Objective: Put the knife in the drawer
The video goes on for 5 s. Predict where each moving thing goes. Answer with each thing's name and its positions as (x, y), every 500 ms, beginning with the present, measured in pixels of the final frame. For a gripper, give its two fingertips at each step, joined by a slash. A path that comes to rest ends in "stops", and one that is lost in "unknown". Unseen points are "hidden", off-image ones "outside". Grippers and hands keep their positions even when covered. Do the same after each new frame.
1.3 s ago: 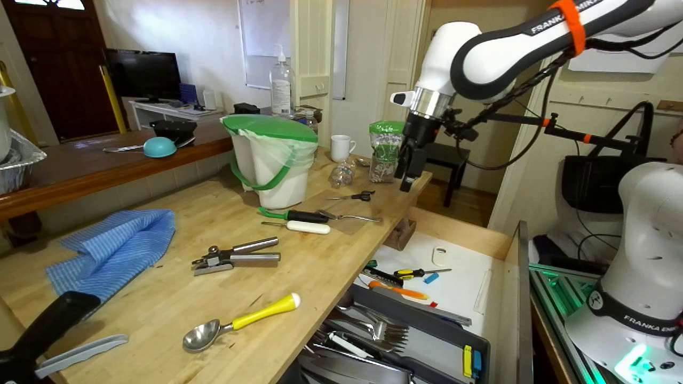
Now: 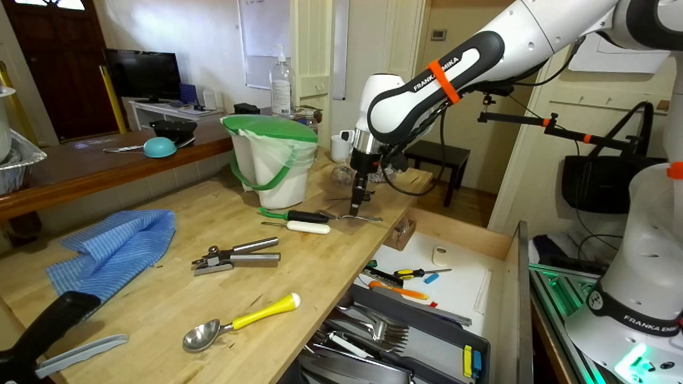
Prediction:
silver butter knife: (350, 217) (350, 217) (350, 217) (350, 217) (351, 212) (380, 227) (421, 250) (416, 272) (415, 295) (424, 325) (418, 339)
gripper: (355, 208)/(354, 214) (352, 211)/(351, 217) (350, 212)/(349, 215) (351, 215)/(350, 218) (350, 215)/(350, 216) (383, 212)/(383, 213) (419, 244)/(418, 246) (410, 284)/(408, 286) (407, 290)/(406, 291) (423, 337)/(422, 339) (422, 338)/(420, 340)

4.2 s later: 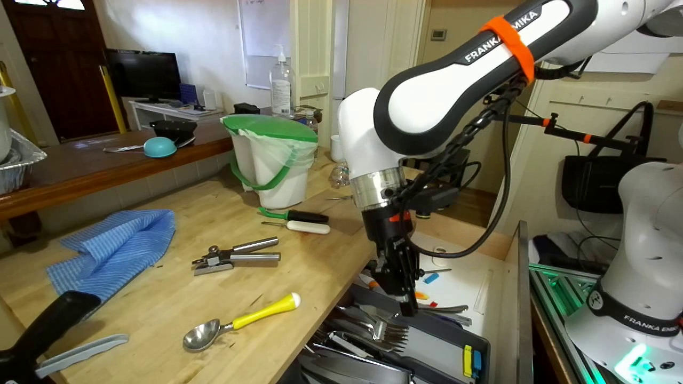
silver butter knife: (417, 307) (429, 336) (409, 340) (394, 340) (390, 335) (383, 329) (377, 331) (374, 335) (372, 344) (368, 356) (364, 363)
gripper: (411, 309)/(410, 311) (428, 342)/(426, 344) (412, 338)/(411, 340) (391, 339)/(390, 341) (388, 334)/(387, 336) (384, 328)/(383, 331) (377, 329)/(376, 332) (374, 336)/(373, 339) (373, 339)/(372, 342) (371, 358)/(370, 361) (365, 357)/(361, 371)

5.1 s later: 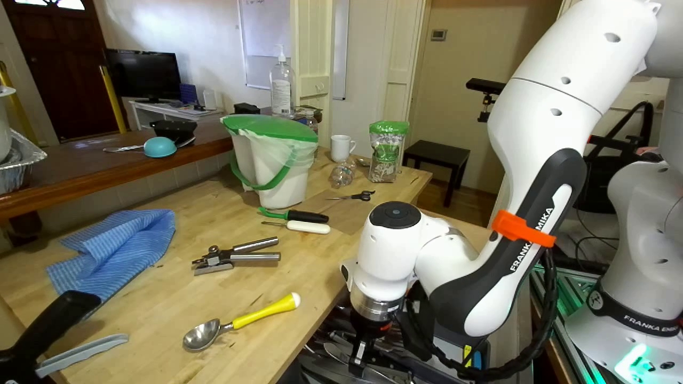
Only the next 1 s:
gripper: (364, 351)/(357, 372) (382, 347)/outside (422, 285)/(416, 322)

